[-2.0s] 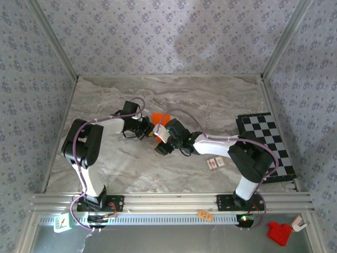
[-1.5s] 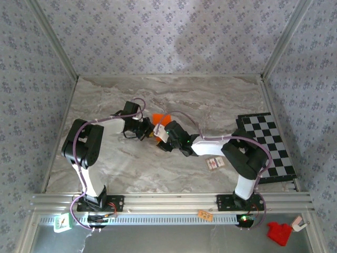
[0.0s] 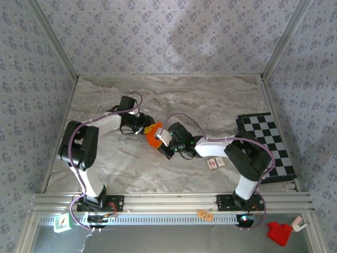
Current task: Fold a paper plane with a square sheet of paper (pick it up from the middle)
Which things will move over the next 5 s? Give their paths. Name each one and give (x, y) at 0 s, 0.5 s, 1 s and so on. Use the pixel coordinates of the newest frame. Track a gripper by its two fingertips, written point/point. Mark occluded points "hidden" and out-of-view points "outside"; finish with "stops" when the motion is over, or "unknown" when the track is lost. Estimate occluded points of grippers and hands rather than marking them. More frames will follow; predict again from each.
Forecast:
robot's left gripper: (151, 129)/(155, 125) (155, 133)/(157, 131) (155, 134)/(157, 133) (156, 134)/(157, 133) (156, 134)/(157, 133) (156, 134)/(157, 133) (156, 134)/(157, 133) (149, 131)/(152, 128) (146, 136)/(149, 132) (154, 136)/(156, 134) (156, 139)/(157, 137)
robot's right gripper: (158, 148)/(158, 148) (159, 149)/(159, 148) (161, 145)/(161, 145) (163, 144)/(163, 144) (162, 144)/(163, 144) (163, 145)/(163, 145) (163, 146)/(163, 146) (163, 146)/(163, 145) (163, 143)/(163, 143) stops

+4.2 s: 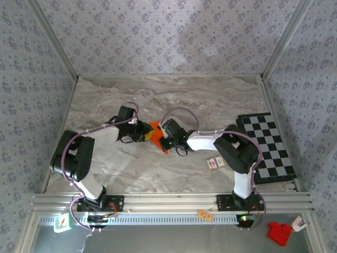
robot's left gripper: (151, 135)/(153, 132) (155, 137)/(157, 135) (155, 140)/(156, 138) (155, 140)/(156, 139) stops
robot's right gripper: (162, 142)/(163, 141) (162, 142)/(163, 141) (162, 142)/(163, 141) (162, 142)/(163, 141) (161, 142)/(163, 141) (163, 135)/(169, 133) (162, 142)/(165, 142) (159, 147)/(161, 146) (161, 148)/(163, 147) stops

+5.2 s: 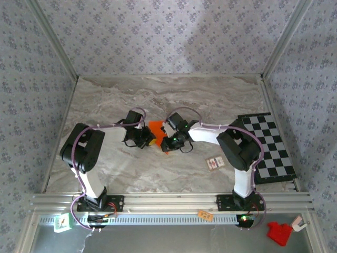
robot's left gripper: (155, 142)/(156, 141) (155, 141)/(156, 141) (156, 142)/(156, 141) (156, 141)/(157, 140) (156, 141)/(157, 139) (158, 137)/(159, 136) (161, 141)/(161, 141) (160, 144)/(161, 144) (156, 141)/(156, 141) (146, 135)/(147, 134) (144, 133)/(148, 129)
robot's right gripper: (163, 150)/(165, 150) (163, 152)/(165, 151) (167, 156)/(169, 155) (164, 149)/(166, 148) (165, 150)/(167, 150) (166, 150)/(167, 150) (166, 150)/(167, 150) (166, 150)/(167, 150) (166, 150)/(167, 150) (165, 150)/(167, 150) (159, 141)/(162, 141)

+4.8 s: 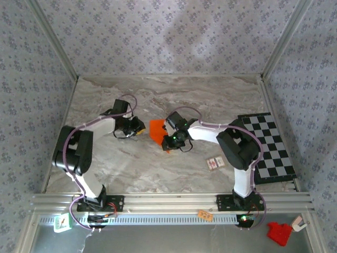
robot's left gripper: (143, 131)/(145, 129) (150, 138)/(154, 134) (150, 139)/(154, 135) (151, 138)/(154, 134) (153, 136)/(155, 133) (155, 133)/(157, 132) stops
robot's right gripper: (164, 149)/(166, 148) (159, 140)/(162, 140) (162, 141)/(166, 141) (163, 141)/(166, 141) (163, 141)/(166, 141) (163, 139)/(166, 138) (163, 136)/(168, 136) (163, 143)/(171, 139) (163, 142)/(169, 139) stops

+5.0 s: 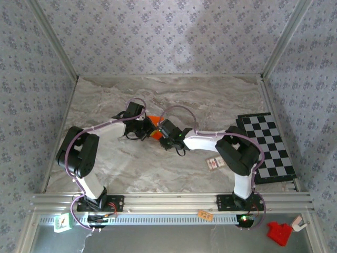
robot's left gripper: (155, 131)/(156, 131) (155, 131)/(156, 131) (148, 129)/(151, 124) (151, 135)/(152, 133) (152, 136)/(153, 134) stops

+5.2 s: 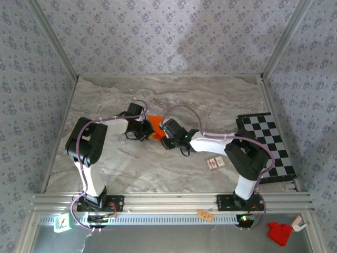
robot's left gripper: (154, 135)/(155, 134) (154, 135)/(155, 134) (154, 135)/(155, 134) (154, 135)/(155, 134) (151, 136)/(153, 134) (155, 133)/(158, 130) (157, 134)/(161, 131) (157, 136)/(162, 133) stops
robot's right gripper: (165, 141)/(172, 136) (167, 143)/(173, 139) (167, 142)/(171, 139) (167, 142)/(169, 140) (165, 142)/(166, 141) (165, 141)/(166, 140) (165, 140)/(166, 140) (164, 140)/(166, 140) (165, 140)/(167, 140) (166, 142)/(168, 142) (166, 143)/(167, 143)

